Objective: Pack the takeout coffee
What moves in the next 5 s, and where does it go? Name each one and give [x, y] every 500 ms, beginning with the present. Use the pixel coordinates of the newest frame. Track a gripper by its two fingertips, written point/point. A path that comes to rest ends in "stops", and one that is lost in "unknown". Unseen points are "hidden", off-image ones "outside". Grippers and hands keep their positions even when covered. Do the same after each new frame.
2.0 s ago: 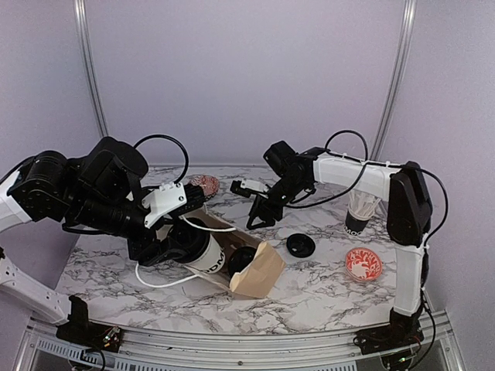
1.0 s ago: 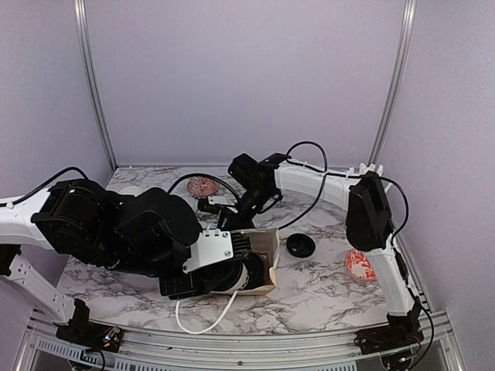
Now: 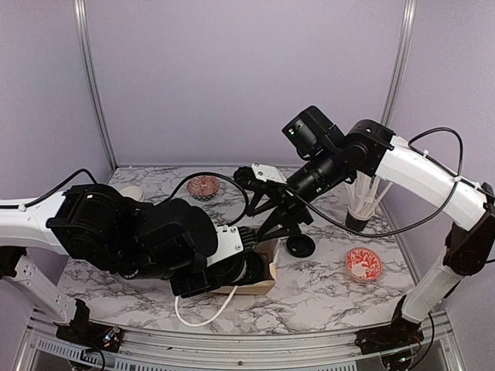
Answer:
brown paper bag: [224, 260] [223, 261] [220, 263] [220, 263] [220, 264] [220, 271] [220, 281] [218, 285] [213, 294] [206, 293] [206, 293]
white coffee cup with black lid: [224, 268] [217, 269] [206, 270] [202, 271] [201, 274] [200, 277] [194, 271] [193, 273] [185, 281] [176, 280] [176, 281]
coffee cup with black lid: [248, 267] [247, 268] [245, 269] [245, 268] [244, 268] [245, 270] [245, 274] [245, 277] [244, 283] [238, 285] [239, 286]
robot's left gripper: [211, 244]/[222, 277] [201, 244]/[210, 278] [196, 243]/[202, 277] [191, 241]/[195, 275] [195, 251]/[197, 284] [200, 259]/[202, 293] [197, 261]/[201, 294] [199, 269]/[203, 301] [196, 275]/[198, 305] [190, 268]/[194, 298] [192, 268]/[194, 297]
robot's right gripper: [255, 240]/[248, 216] [243, 228]/[243, 225] [244, 235]/[243, 232] [242, 233]/[241, 231] [245, 234]/[237, 217] [261, 181]/[258, 164] [235, 216]/[236, 205] [225, 243]/[225, 230] [227, 241]/[227, 227] [228, 242]/[231, 231] [221, 249]/[222, 239]

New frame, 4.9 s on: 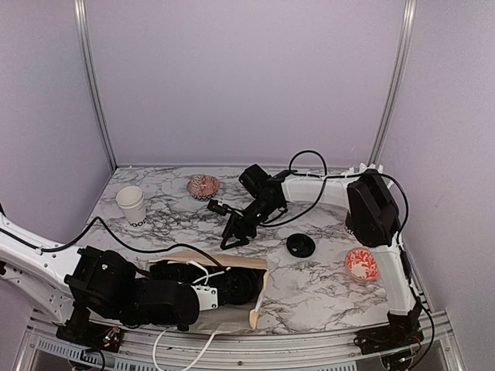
brown paper bag: [207, 293] [204, 294] [204, 292] [212, 280] [228, 276] [233, 273] [226, 274] [220, 269] [221, 275] stops
white coffee cup with black lid: [176, 281] [175, 282] [175, 282] hidden hidden hidden hidden hidden [207, 299] stops
coffee cup with black lid: [239, 285] [238, 287] [237, 286] [241, 284] [251, 284] [256, 284] hidden hidden [246, 293] stops
robot's left gripper: [192, 267]/[194, 297] [191, 266]/[193, 294] [191, 267]/[193, 295] [196, 262]/[199, 291] [213, 266]/[217, 294] [217, 264]/[222, 293] [218, 252]/[227, 291] [213, 213]/[229, 251] [218, 200]/[236, 238] [223, 193]/[241, 229] [214, 131]/[244, 166]
robot's right gripper: [223, 248]/[224, 239] [216, 258]/[215, 250] [216, 259]/[215, 251] [246, 218]/[247, 209] [259, 222]/[257, 211] [265, 222]/[262, 212] [269, 220]/[265, 208] [270, 210]/[268, 198] [275, 205]/[273, 192] [291, 182]/[292, 168] [338, 162]/[344, 156]

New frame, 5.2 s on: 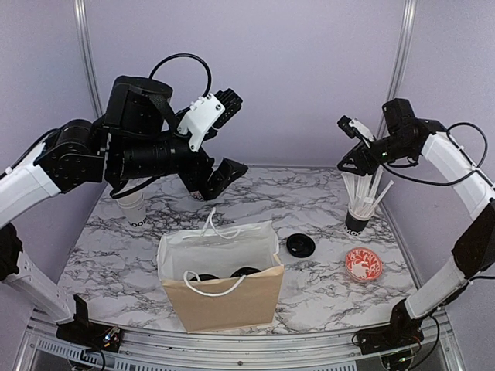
white wrapped straw: [353, 199] [353, 199] [353, 199] [353, 199] [353, 199] [347, 162] [333, 147] [294, 166] [267, 208] [253, 240] [244, 242]
robot's left gripper: [215, 134]/[245, 169] [213, 144]/[243, 178] [213, 146]/[243, 181] [215, 150]/[244, 184] [216, 152]/[244, 187] [204, 140]/[235, 173] [183, 138]/[217, 167] [151, 133]/[187, 158] [150, 145]/[186, 170] [148, 151]/[183, 177] [153, 153]/[185, 180]
robot's right gripper: [339, 167]/[344, 161] [335, 175]/[341, 171] [335, 176]/[342, 170] [337, 180]/[343, 175] [339, 177]/[339, 177] [344, 132]/[344, 132] [351, 92]/[351, 92] [310, 106]/[310, 106] [268, 141]/[268, 141] [230, 205]/[223, 195] [300, 140]/[300, 125]

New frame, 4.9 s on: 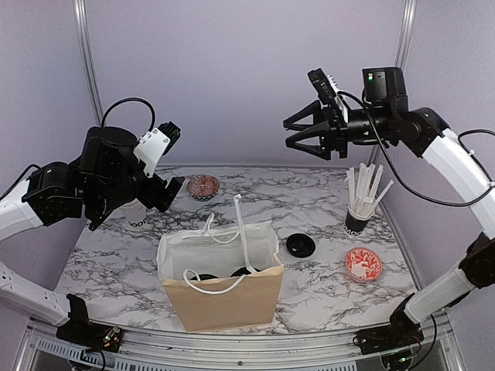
white wrapped straw: [244, 242] [244, 242] [245, 243] [245, 243] [246, 244] [247, 247] [241, 265] [228, 271] hidden hidden hidden
robot's left gripper: [150, 153]/[182, 180] [213, 153]/[229, 186] [241, 186]/[244, 192] [244, 200]/[245, 204] [233, 179]/[244, 196] [247, 199]/[247, 199] [239, 229]/[239, 229] [194, 205]/[207, 228] [164, 147]/[193, 166] [159, 146]/[189, 162] [160, 146]/[191, 162]
robot's right gripper: [286, 142]/[284, 126] [339, 171]/[344, 163] [343, 168]/[347, 160] [343, 170]/[347, 163] [345, 172]/[349, 164] [345, 175]/[349, 167] [344, 175]/[348, 168] [343, 175]/[347, 168] [359, 177]/[365, 170] [364, 207]/[372, 199] [366, 201]/[372, 195]

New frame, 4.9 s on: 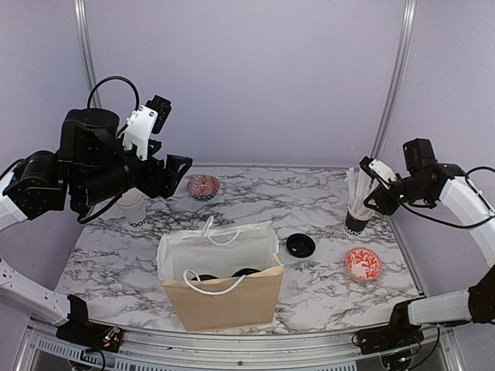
white wrapped straw: [373, 204] [373, 204] [370, 204] [364, 178] [339, 192] [313, 207] [292, 220] hidden hidden hidden hidden
robot's left gripper: [160, 146]/[190, 162] [162, 149]/[192, 165] [163, 153]/[193, 169] [163, 152]/[193, 169] [165, 145]/[196, 162] [150, 138]/[182, 151] [142, 135]/[174, 146] [137, 139]/[170, 150] [130, 144]/[163, 155] [127, 145]/[162, 158] [112, 141]/[148, 147]
robot's right gripper: [365, 203]/[372, 196] [367, 200]/[373, 195] [369, 198]/[369, 198] [376, 162]/[376, 162] [373, 131]/[373, 131] [355, 142]/[355, 142] [336, 193]/[336, 193] [272, 227]/[272, 227] [242, 248]/[233, 238] [301, 177]/[298, 155] [355, 153]/[379, 138]

